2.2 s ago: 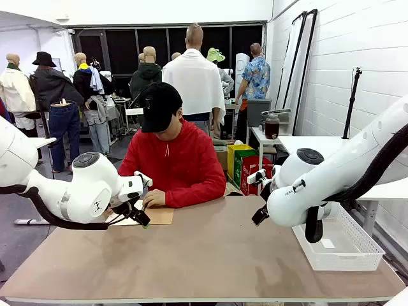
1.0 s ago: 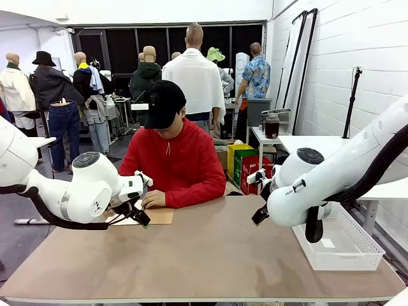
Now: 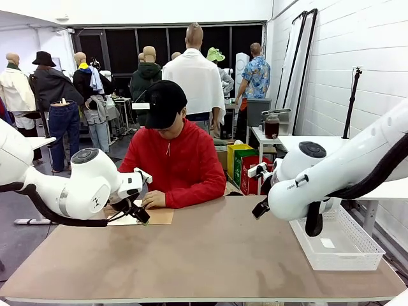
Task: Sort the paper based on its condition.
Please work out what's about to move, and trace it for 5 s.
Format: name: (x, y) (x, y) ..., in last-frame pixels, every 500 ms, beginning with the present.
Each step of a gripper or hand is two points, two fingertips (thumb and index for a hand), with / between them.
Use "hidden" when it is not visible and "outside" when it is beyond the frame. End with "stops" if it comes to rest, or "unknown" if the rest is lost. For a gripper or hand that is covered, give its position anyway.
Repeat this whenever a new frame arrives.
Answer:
left gripper: (145, 224)/(131, 215) (142, 208)/(127, 199) (140, 197)/(126, 189) (139, 187)/(125, 178) (138, 182)/(124, 174) stops
right gripper: (255, 218)/(271, 210) (255, 198)/(271, 192) (255, 188)/(271, 182) (255, 177)/(270, 171) (255, 173)/(270, 167) stops
hand on the left: (121, 214)/(118, 216) (129, 210)/(128, 214) (130, 212)/(129, 216) (130, 213)/(129, 218) (130, 214)/(129, 218) (130, 214)/(129, 218) (129, 214)/(128, 219) (127, 214)/(127, 219) (127, 214)/(127, 219) (126, 213)/(125, 219) (125, 213)/(123, 219)
hand on the right: (143, 202)/(142, 207) (142, 206)/(140, 214) (140, 206)/(138, 216) (138, 206)/(136, 218) stops

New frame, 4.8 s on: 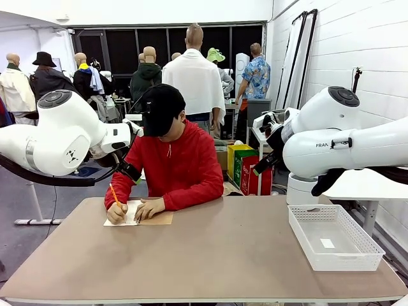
orange pencil: (118, 202) (115, 203) (115, 202) (114, 202) (113, 202) (112, 201) (109, 201) (106, 201) (104, 200) (107, 200) (135, 200)
hand on the left: (126, 213)/(124, 219) (123, 213)/(122, 219) (123, 213)/(121, 218) (122, 212)/(119, 218) (120, 213)/(118, 218) (119, 212)/(117, 218) (116, 212)/(113, 217) (113, 212)/(111, 217) (110, 211)/(107, 216) (107, 211)/(102, 213) (131, 201)/(130, 203)
hand on the right: (137, 207)/(135, 219) (140, 201)/(135, 219) (141, 200)/(135, 219) (141, 200)/(135, 219) (141, 200)/(135, 219) (141, 200)/(135, 219) (141, 200)/(135, 219) (141, 200)/(135, 219) (141, 200)/(135, 219) (141, 200)/(135, 219) (149, 192)/(145, 203)

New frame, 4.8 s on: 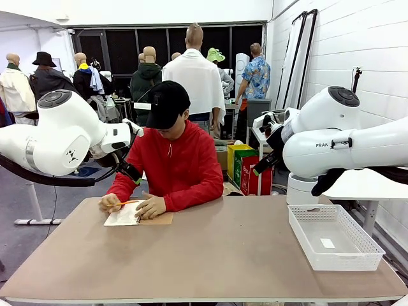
white sheet of paper: (124, 213) (124, 213) (124, 213) (124, 212) (125, 211) (126, 211) (126, 210) (129, 207) (131, 208) (134, 200) (134, 197)
orange pencil: (123, 203) (153, 196) (176, 205) (190, 210) stops
hand on the left: (119, 205)/(113, 208) (150, 194)/(155, 195) (140, 209)/(135, 213) (133, 219)/(125, 222) (133, 219)/(127, 221) (134, 218)/(128, 221) (135, 217)/(131, 219) (138, 214)/(129, 221) (144, 212)/(138, 217) (154, 204)/(149, 206) (149, 201)/(144, 206)
hand on the right: (142, 193)/(136, 209) (160, 190)/(159, 194) (177, 197)/(177, 202) (187, 201)/(189, 206) (187, 201)/(189, 206) (171, 203)/(171, 210) (147, 205)/(145, 217) (147, 205)/(145, 217) (152, 207)/(147, 216) stops

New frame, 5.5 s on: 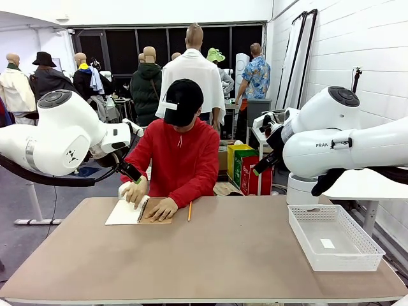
white sheet of paper: (133, 194) (138, 194) (144, 186) (150, 179) (155, 181) (166, 182) (166, 180) (168, 176) (170, 173) (177, 173) (193, 172)
hand on the left: (140, 200)/(135, 208) (149, 201)/(142, 208) (159, 190)/(150, 195) (162, 176)/(158, 181) (164, 175)/(162, 181) (164, 174)/(163, 180) (160, 172)/(161, 178) (158, 170)/(158, 174) (149, 169)/(149, 175) (144, 171)/(145, 180) (153, 179)/(153, 186)
hand on the right: (151, 207)/(145, 217) (151, 207)/(145, 217) (151, 207)/(145, 217) (153, 205)/(148, 213) (162, 186)/(158, 191) (173, 184)/(171, 187) (175, 182)/(171, 186) (179, 180)/(174, 185) (186, 178)/(180, 183) (195, 176)/(188, 181) (208, 174)/(200, 179)

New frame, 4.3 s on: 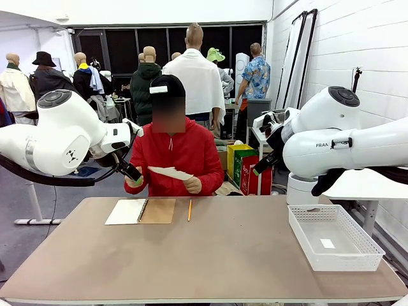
white sheet of paper: (170, 173) (186, 173) (202, 172) (212, 174) (213, 177) (214, 177) (213, 176) (213, 176) (214, 174) stops
right gripper: (255, 173)/(270, 167) (255, 173)/(270, 167) (255, 173)/(270, 167) (253, 169)/(271, 167) (251, 164)/(272, 170) (251, 165)/(272, 175) (248, 164)/(267, 177) (240, 161)/(257, 181) (238, 161)/(250, 185) (233, 162)/(243, 184) (228, 163)/(237, 183)
hand on the left: (140, 168)/(142, 177) (149, 176)/(149, 184) (159, 184)/(157, 190) (166, 189)/(163, 194) stops
hand on the right: (190, 177)/(183, 182) (203, 175)/(195, 180) (215, 172)/(207, 178) (223, 172)/(215, 178) stops

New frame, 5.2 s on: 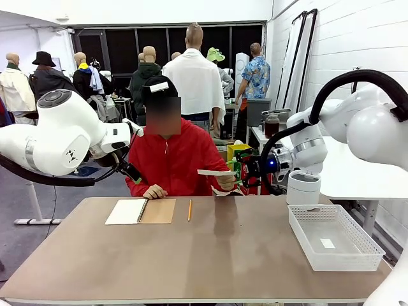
white sheet of paper: (217, 173) (217, 173) (219, 173) (226, 167) (233, 161) (260, 176) (282, 187) (287, 191) (299, 201) (310, 210) (317, 220)
orange pencil: (190, 210) (190, 210) (190, 210) (190, 210) (190, 210) (175, 200) (156, 188) (129, 196) (119, 202) stops
right gripper: (226, 163)/(234, 183) (227, 168)/(231, 178) (230, 171)/(230, 174) (237, 166)/(238, 168) (245, 160)/(245, 162) (271, 173)/(270, 173) (291, 185)/(290, 183) (296, 188)/(295, 186) (309, 197)/(308, 195) (322, 206)/(320, 204) (327, 215)/(326, 214)
hand on the left: (166, 192)/(163, 196) (166, 192)/(163, 196) (166, 192)/(163, 196) (166, 192)/(163, 196) (166, 192)/(163, 196) (164, 190)/(161, 196) (161, 188)/(157, 193) (140, 203)/(138, 207) (132, 212)/(131, 216) stops
hand on the right: (225, 171)/(217, 178) (225, 172)/(217, 179) (225, 172)/(217, 180) (224, 174)/(217, 182) (222, 176)/(217, 184) (193, 181)/(189, 187) (164, 182)/(163, 186) (146, 196)/(144, 203) (141, 205)/(138, 213) stops

